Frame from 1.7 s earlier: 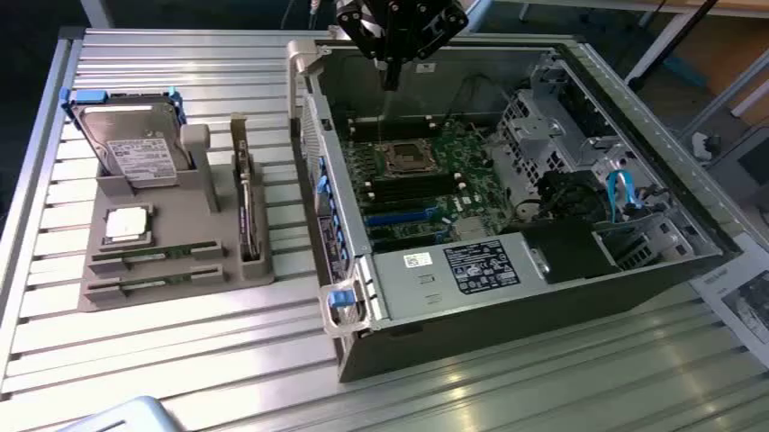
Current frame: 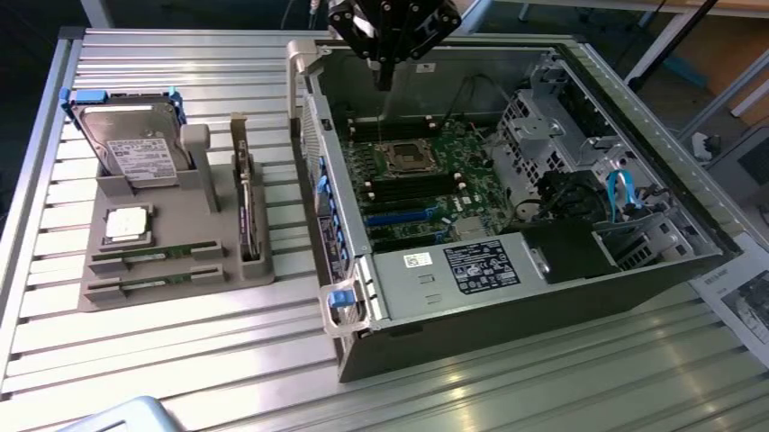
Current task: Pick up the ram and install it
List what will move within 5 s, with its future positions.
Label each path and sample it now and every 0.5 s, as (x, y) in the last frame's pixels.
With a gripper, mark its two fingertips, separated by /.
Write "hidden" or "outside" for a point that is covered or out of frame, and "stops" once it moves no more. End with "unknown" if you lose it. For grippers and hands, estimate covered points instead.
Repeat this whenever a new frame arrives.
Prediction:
gripper: (353, 125)/(353, 125) (344, 125)/(344, 125) (335, 124)/(335, 124) (323, 123)/(322, 123) (310, 123)/(310, 123) (291, 121)/(291, 121) (278, 120)/(278, 120) (265, 118)/(264, 118) (248, 117)/(248, 117) (220, 115)/(219, 115) (209, 115)/(209, 115)

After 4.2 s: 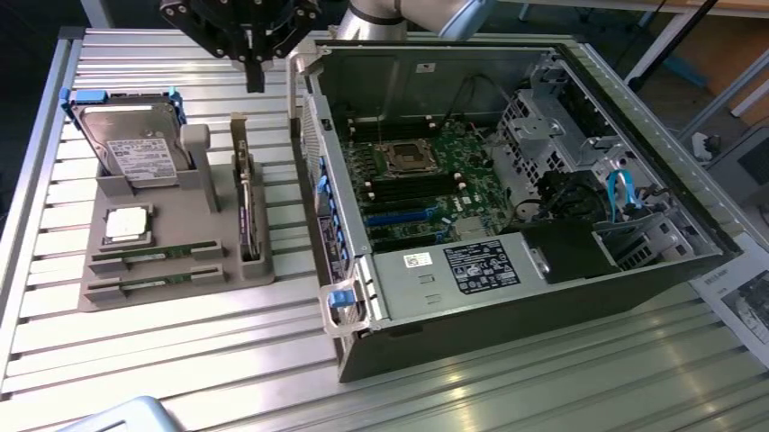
gripper: (242, 117)/(242, 117) (212, 115)/(212, 115) (206, 115)/(206, 115) (199, 115)/(198, 115) (186, 116)/(186, 115) (169, 115)/(168, 115) (157, 115)/(157, 115) (146, 115)/(146, 115) (131, 115)/(131, 115) (124, 115)/(124, 115) (123, 116)/(123, 116)

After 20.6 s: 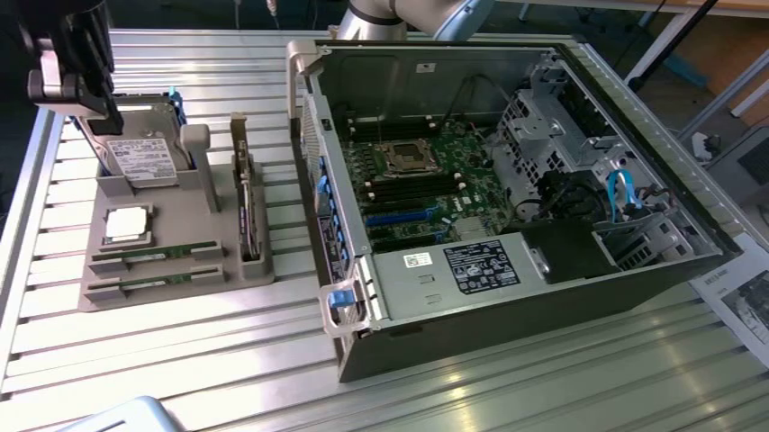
gripper: (107, 139)/(107, 139) (109, 144)/(109, 144) (109, 144)/(109, 144) (112, 141)/(106, 148) (112, 140)/(106, 148) (114, 139)/(104, 150) (115, 145)/(105, 156) (116, 151)/(106, 162) (118, 157)/(108, 168) (120, 164)/(111, 176) (123, 171)/(113, 183)

